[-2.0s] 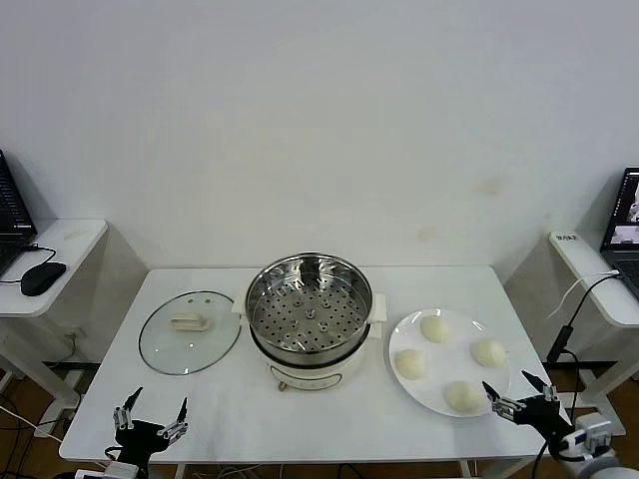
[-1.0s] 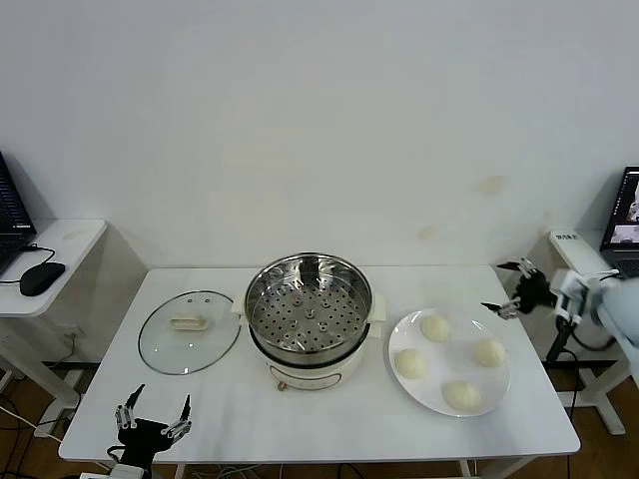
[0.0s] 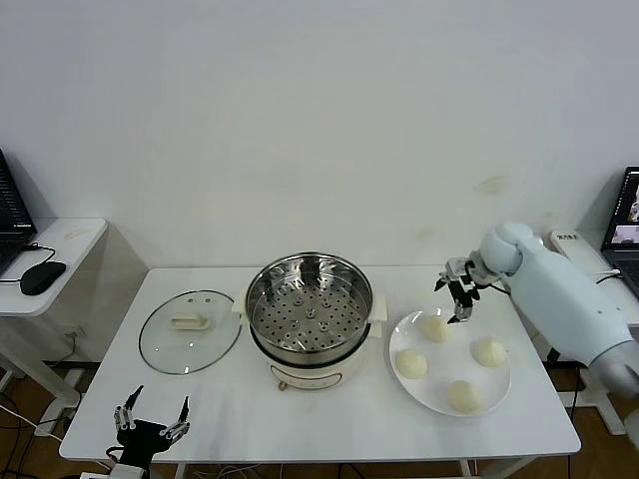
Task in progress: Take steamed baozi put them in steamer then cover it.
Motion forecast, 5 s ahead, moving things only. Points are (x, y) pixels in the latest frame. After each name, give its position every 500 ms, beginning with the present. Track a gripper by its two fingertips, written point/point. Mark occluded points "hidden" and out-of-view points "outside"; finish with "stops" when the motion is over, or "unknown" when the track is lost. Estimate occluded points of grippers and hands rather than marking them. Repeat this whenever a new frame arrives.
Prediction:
white baozi: (435, 328) (435, 328) (435, 328) (437, 322) (439, 312) (409, 256) (354, 229) (322, 248) (314, 263) (306, 277) (307, 279)
robot's left gripper: (142, 385)/(187, 396) (143, 389)/(188, 400) (145, 393)/(189, 404) (148, 393)/(191, 404) (152, 389)/(195, 400) (146, 388)/(190, 398) (137, 390)/(182, 399) (136, 391)/(182, 400) (139, 394)/(184, 402) stops
robot's right gripper: (439, 296)/(450, 327) (439, 310)/(449, 341) (438, 315)/(447, 346) (439, 318)/(445, 341) (440, 295)/(445, 319) (404, 236)/(411, 260) (342, 219)/(359, 241) (311, 247)/(336, 259) (299, 263)/(325, 271) (296, 273)/(321, 280) (296, 273)/(326, 283)

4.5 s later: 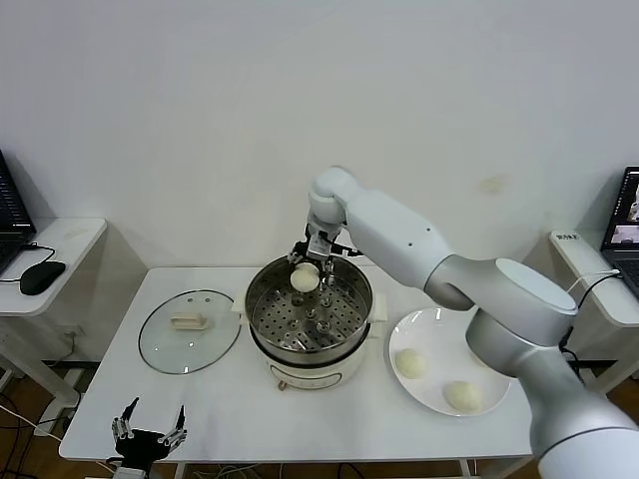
robot's left gripper: (138, 397)/(183, 405) (139, 399)/(183, 407) (140, 402)/(184, 410) (143, 393)/(187, 402) (147, 393)/(191, 403) (149, 398)/(192, 408) (148, 404)/(191, 414) (148, 407)/(191, 417) stops
robot's right gripper: (296, 273)/(321, 280) (296, 273)/(326, 283) (297, 254)/(328, 274) (356, 222)/(372, 257) (432, 265)/(442, 303) (443, 317)/(451, 354) (425, 337)/(434, 373) (414, 345)/(422, 379) (412, 347)/(420, 381) (412, 352)/(418, 379) (420, 343)/(424, 367)

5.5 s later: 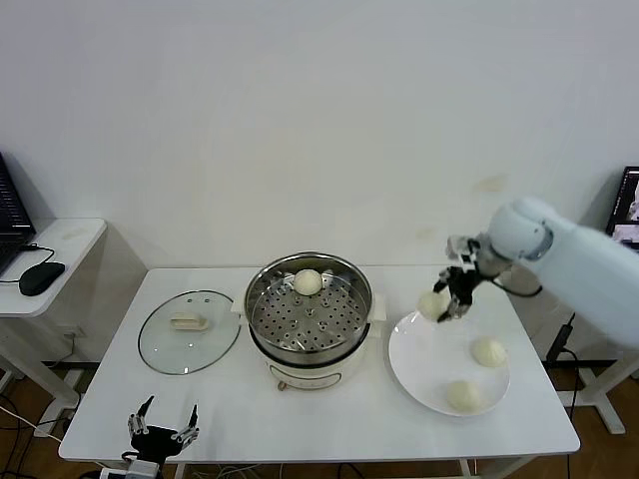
white baozi: (433, 304) (381, 265) (321, 274) (299, 291) (277, 308) (273, 310) stops
robot's left gripper: (153, 396)/(195, 405) (147, 389)/(190, 398) (144, 386)/(188, 394) (146, 384)/(190, 391) (148, 384)/(192, 391) (148, 386)/(192, 392) (152, 386)/(196, 394) (154, 388)/(198, 395) (153, 390)/(197, 397) stops
robot's right gripper: (435, 292)/(439, 318) (379, 250)/(385, 277) (314, 272)/(320, 296) (284, 298)/(289, 321) (277, 301)/(281, 325) (282, 286)/(287, 318) (352, 265)/(362, 301) (443, 319)/(455, 357) (464, 358)/(479, 396) (461, 372)/(476, 409) (457, 376)/(470, 412)

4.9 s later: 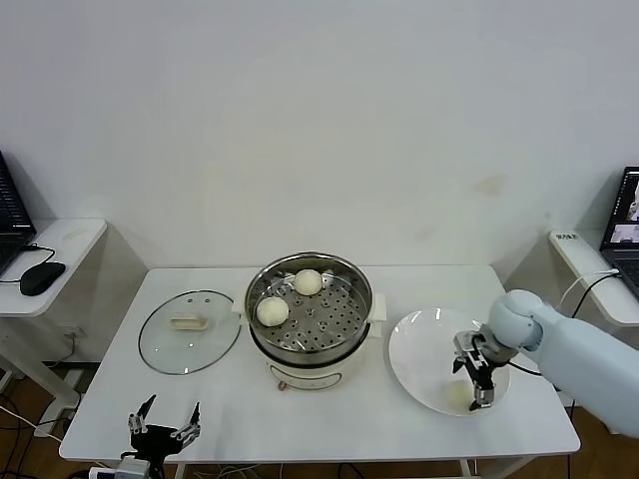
white baozi: (463, 395) (463, 393) (462, 377) (446, 324) (376, 295) (322, 289) (314, 316) (307, 327) (305, 330) stops
robot's left gripper: (155, 394)/(198, 401) (155, 395)/(198, 402) (156, 393)/(199, 400) (151, 387)/(194, 393) (138, 383)/(182, 388) (135, 384)/(179, 389) (135, 386)/(180, 390) stops
robot's right gripper: (457, 375)/(471, 411) (459, 382)/(469, 410) (464, 374)/(471, 397) (444, 318)/(452, 341) (373, 269)/(386, 291) (312, 282)/(333, 300) (305, 313)/(329, 324) (298, 325)/(323, 332) (293, 331)/(318, 337) (292, 333)/(318, 339) (285, 317)/(323, 332)

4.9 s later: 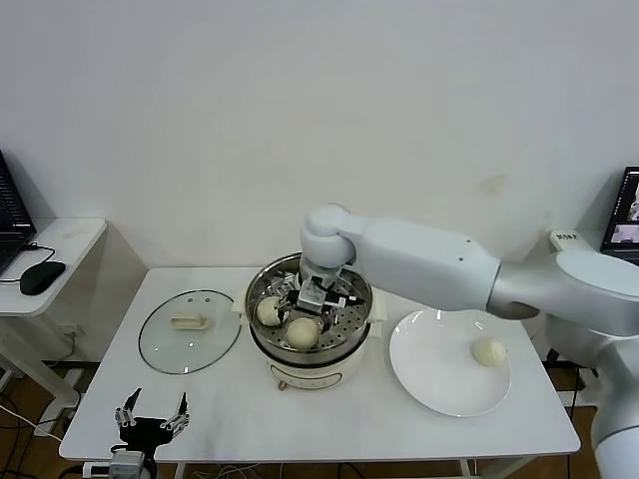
white baozi: (489, 351) (489, 351) (489, 351) (489, 351) (489, 351) (489, 351) (489, 351) (489, 351) (488, 348) (485, 339) (440, 287)
robot's left gripper: (139, 388)/(184, 392) (147, 382)/(191, 388) (149, 381)/(193, 387) (148, 388)/(192, 395) (148, 394)/(191, 401) (150, 397)/(192, 403) (151, 398)/(193, 404) (152, 399)/(193, 406) (152, 399)/(194, 406) (151, 397)/(193, 403) (141, 387)/(184, 394)
robot's right gripper: (285, 324)/(323, 336) (314, 268)/(342, 299) (410, 257)/(423, 294) (466, 293)/(477, 328) (479, 318)/(490, 352) (485, 330)/(496, 363) (485, 334)/(496, 366) (485, 335)/(495, 367) (486, 338)/(493, 364) (484, 331)/(490, 354) (445, 276)/(450, 300)

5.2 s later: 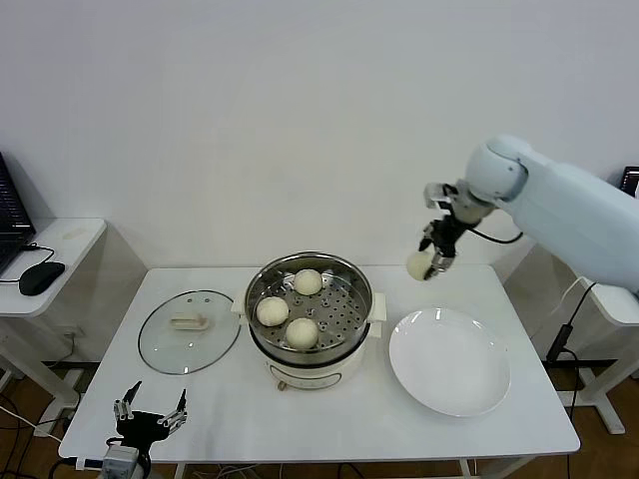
white baozi: (421, 265) (366, 269) (337, 283) (337, 298) (340, 305) stops
robot's left gripper: (140, 382)/(184, 390) (141, 378)/(186, 386) (142, 377)/(187, 384) (143, 376)/(187, 383) (145, 377)/(189, 384) (147, 377)/(192, 384) (146, 377)/(191, 382) (141, 361)/(186, 364) (140, 340)/(185, 347) (150, 319)/(180, 339) (174, 314)/(186, 337)
robot's right gripper: (426, 257)/(431, 281) (371, 257)/(376, 281) (339, 272)/(345, 295) (338, 287)/(343, 309) (340, 293)/(344, 316) (342, 276)/(346, 308) (347, 197)/(336, 232) (422, 174)/(390, 197) (478, 245)/(442, 253) (504, 317)/(468, 317) (522, 338)/(485, 335)

